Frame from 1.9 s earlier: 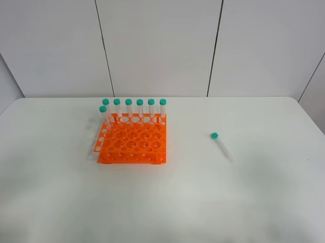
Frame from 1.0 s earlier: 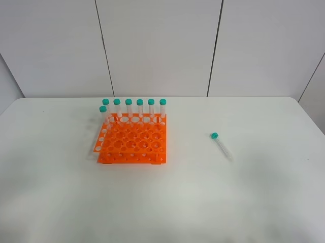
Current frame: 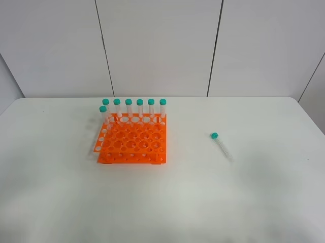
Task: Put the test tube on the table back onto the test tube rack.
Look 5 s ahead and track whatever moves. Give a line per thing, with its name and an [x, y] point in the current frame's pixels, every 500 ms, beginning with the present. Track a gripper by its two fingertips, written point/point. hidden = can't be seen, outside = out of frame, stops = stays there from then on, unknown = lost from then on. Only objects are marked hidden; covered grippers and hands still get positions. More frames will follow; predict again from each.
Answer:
right gripper: outside outside outside [306, 135]/[304, 125] [271, 143]/[268, 133] [241, 154]/[235, 142] [233, 154]/[226, 143] [227, 152]/[220, 140] [226, 155]/[218, 144] [224, 158]/[216, 147] [225, 158]/[216, 148]

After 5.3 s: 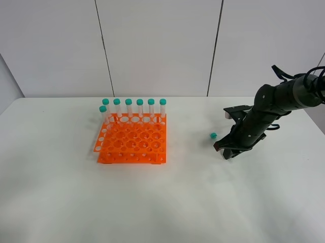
clear test tube with green cap: [222, 147] [222, 147] [220, 129] [204, 109] [172, 109] [137, 120] [102, 133] [87, 134] [81, 135] [76, 139] [74, 140]
right gripper: [225, 158]/[215, 148] [226, 157]/[216, 148] [226, 140]/[218, 134] [214, 126]/[208, 120] [184, 126]/[179, 121] [150, 136]/[147, 131] [116, 148]/[115, 143] [102, 151]/[101, 146] [96, 151]/[97, 144] [92, 155]/[94, 144] [90, 155]/[93, 145]

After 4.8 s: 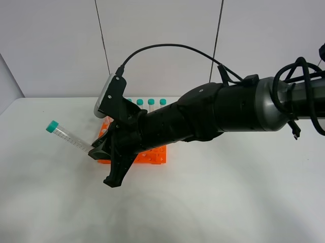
clear test tube with green cap: [74, 140] [75, 139] [76, 139] [76, 138] [74, 136] [68, 139] [71, 150] [72, 149] [71, 137] [70, 135] [69, 134]
left gripper: outside outside [6, 157]/[0, 149] [27, 148]/[9, 136] [54, 136]/[35, 128] [54, 118]/[36, 113] [69, 120]/[53, 117] [70, 123]/[55, 120] [69, 120]/[56, 118] [65, 117]/[58, 116] [64, 116]/[58, 115]
right gripper: [90, 156]/[93, 145] [91, 155]/[94, 144] [92, 153]/[95, 143] [92, 153]/[95, 143] [90, 151]/[93, 141] [85, 152]/[88, 142] [88, 163]/[91, 152] [89, 160]/[92, 149] [85, 148]/[88, 138] stops

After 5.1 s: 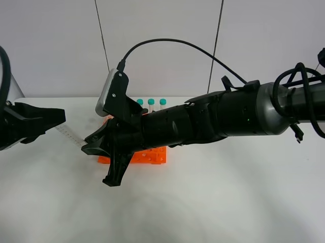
right gripper: [82, 149]/[86, 140] [64, 160]/[67, 154] [79, 161]/[81, 156] [109, 150]/[110, 145] [151, 137]/[151, 133] [191, 137]/[189, 132] [209, 135]/[207, 129] [231, 129]/[229, 124] [254, 111]/[253, 104] [267, 96]/[266, 89] outside

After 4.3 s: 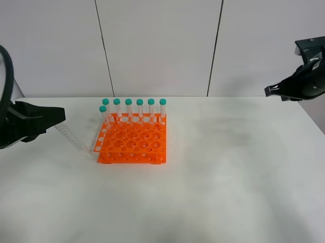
clear test tube with green cap: [67, 134] [67, 134] [67, 134] [67, 134] [67, 134] [66, 134] [66, 133] [66, 132] [70, 136] [89, 124] [98, 115]
left gripper: [63, 114]/[58, 114] [63, 114]/[58, 113] [63, 114]/[58, 113] [63, 113]/[58, 113] [63, 113]/[58, 113] [63, 113]/[58, 113] [63, 113]/[58, 112] [63, 112]/[57, 112] [71, 120]/[66, 118] [91, 110]/[88, 104] [100, 102]/[98, 94]

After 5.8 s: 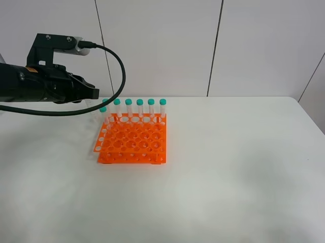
clear test tube with green cap: [90, 106] [98, 107] [106, 104] [113, 104] [113, 105] [109, 104] [110, 104] [111, 105] [112, 106] [113, 109] [113, 111]
left gripper: [97, 94]/[94, 90] [107, 92]/[104, 88] [116, 87]/[113, 84] [124, 88]/[121, 85] [124, 90]/[121, 88] [120, 87]/[117, 85] [120, 87]/[117, 85] [122, 88]/[119, 86] [123, 89]/[120, 87] [123, 92]/[120, 90] [123, 94]/[120, 92]

